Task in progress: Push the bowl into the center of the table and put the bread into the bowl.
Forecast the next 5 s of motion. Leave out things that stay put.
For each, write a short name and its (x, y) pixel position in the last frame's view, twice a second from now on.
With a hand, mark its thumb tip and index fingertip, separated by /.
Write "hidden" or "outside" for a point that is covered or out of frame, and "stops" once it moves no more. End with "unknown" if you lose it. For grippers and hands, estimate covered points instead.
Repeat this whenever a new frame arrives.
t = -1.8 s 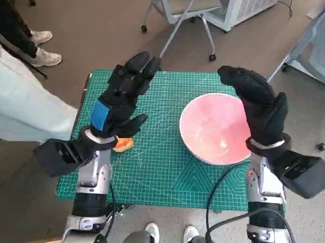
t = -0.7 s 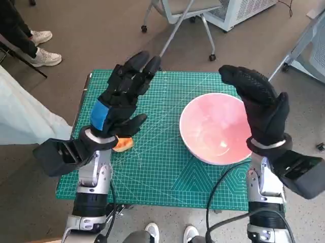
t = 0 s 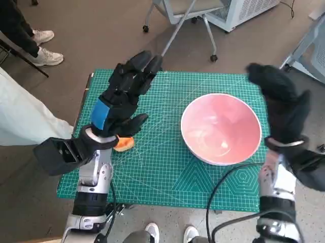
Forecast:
pink bowl: (219, 129) (219, 129) (218, 128) (217, 127) (214, 126) (204, 122) (194, 121) (185, 123) stops
hand on the left: (147, 116)/(160, 57) (146, 115)/(159, 56) (144, 115)/(157, 56) (141, 115)/(153, 57) (137, 116)/(148, 58) (130, 119)/(137, 59) (125, 121)/(130, 62) (123, 121)/(126, 63) (125, 122)/(129, 65) (127, 123)/(132, 65) (131, 120)/(136, 61)
hand on the right: (307, 92)/(249, 68) (310, 91)/(279, 76) (303, 93)/(283, 83) (289, 98)/(268, 91) (275, 100)/(254, 97) (262, 95)/(241, 93) (251, 91)/(230, 89) (242, 88)/(221, 88) (239, 88)/(218, 88) (248, 84)/(225, 82) (255, 83)/(221, 74)

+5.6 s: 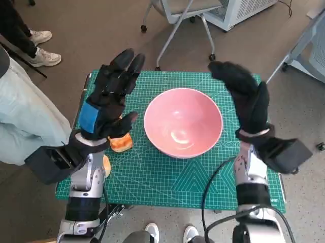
hand on the left: (137, 114)/(142, 55) (139, 112)/(147, 51) (139, 111)/(147, 50) (128, 116)/(137, 55) (102, 120)/(116, 69) (92, 129)/(112, 88) (95, 135)/(119, 102) (100, 138)/(126, 109) (104, 138)/(130, 113) (106, 139)/(133, 119) (107, 140)/(134, 121)
hand on the right: (263, 83)/(211, 65) (262, 87)/(207, 69) (260, 87)/(204, 70) (258, 88)/(204, 70) (263, 87)/(208, 69) (265, 87)/(210, 69) (265, 87)/(210, 69) (264, 88)/(209, 70) (267, 91)/(212, 73) (269, 93)/(215, 75) (270, 95)/(215, 76)

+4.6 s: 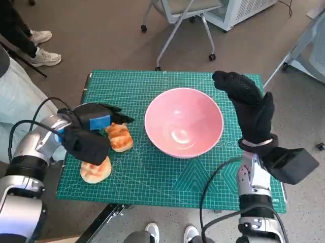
long striped bread roll: (119, 133) (119, 133) (119, 134) (119, 138) (118, 142) (109, 127) (114, 107) (133, 86) (174, 90) (179, 97) (184, 107)
hand on the left: (106, 139)/(134, 120) (107, 140)/(135, 121) (107, 140)/(135, 125) (106, 140)/(132, 132) (105, 141)/(129, 135) (94, 127)/(122, 119) (100, 111)/(127, 97) (118, 91)/(147, 73) (160, 95)/(190, 80) (166, 101)/(196, 89) (169, 106)/(202, 97)
hand on the right: (269, 94)/(215, 75) (270, 95)/(215, 76) (271, 98)/(216, 78) (271, 98)/(217, 78) (271, 97)/(216, 78) (271, 97)/(216, 78) (273, 96)/(219, 78) (275, 96)/(220, 78) (276, 98)/(221, 79) (279, 102)/(225, 81) (282, 104)/(229, 82)

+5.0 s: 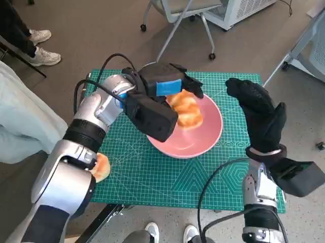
long striped bread roll: (184, 107) (169, 129) (172, 128) (176, 127) (180, 126) (185, 124) (188, 123) stops
hand on the left: (169, 106)/(202, 97) (167, 109)/(205, 86) (140, 124)/(176, 95) (113, 139)/(147, 105) (90, 154)/(123, 114) (80, 167)/(114, 125) (79, 176)/(113, 135) (82, 181)/(116, 143) (83, 181)/(116, 149) (84, 178)/(115, 155) (83, 175)/(112, 158)
hand on the right: (282, 104)/(229, 82) (281, 104)/(227, 82) (279, 105)/(226, 83) (278, 106)/(224, 84) (276, 107)/(223, 85) (274, 106)/(221, 86) (275, 106)/(220, 86) (278, 105)/(223, 85) stops

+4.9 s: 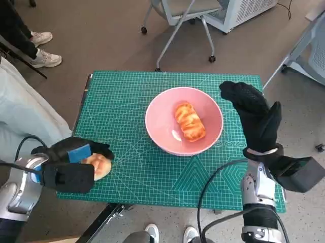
round bread bun: (95, 166) (93, 170) (94, 154) (104, 130) (134, 110) (168, 104) (178, 108) (177, 125) (168, 132) stops
hand on the left: (84, 175)/(112, 157) (82, 174)/(109, 162) (84, 162)/(110, 147) (94, 140)/(120, 122) (123, 121)/(152, 104) (156, 113)/(187, 102) (164, 113)/(198, 101) (167, 118)/(202, 97) (170, 127)/(200, 91) (166, 128)/(191, 83) (163, 123)/(178, 74)
hand on the right: (277, 103)/(222, 85) (277, 103)/(222, 85) (277, 102)/(222, 84) (277, 102)/(222, 84) (276, 101)/(221, 84) (277, 102)/(222, 84) (281, 104)/(225, 85) (283, 106)/(226, 85) (283, 105)/(227, 85) (285, 102)/(227, 82) (291, 96)/(229, 74)

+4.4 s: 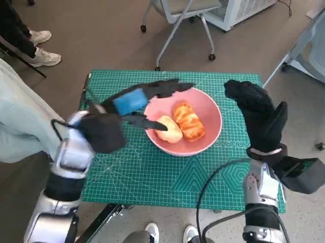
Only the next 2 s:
hand on the left: (167, 129)/(193, 85) (164, 124)/(181, 75) (161, 119)/(168, 66) (158, 115)/(158, 58) (155, 116)/(156, 56)
hand on the right: (284, 103)/(227, 84) (289, 98)/(228, 76) (295, 92)/(230, 68) (301, 88)/(232, 61) (308, 86)/(237, 58)

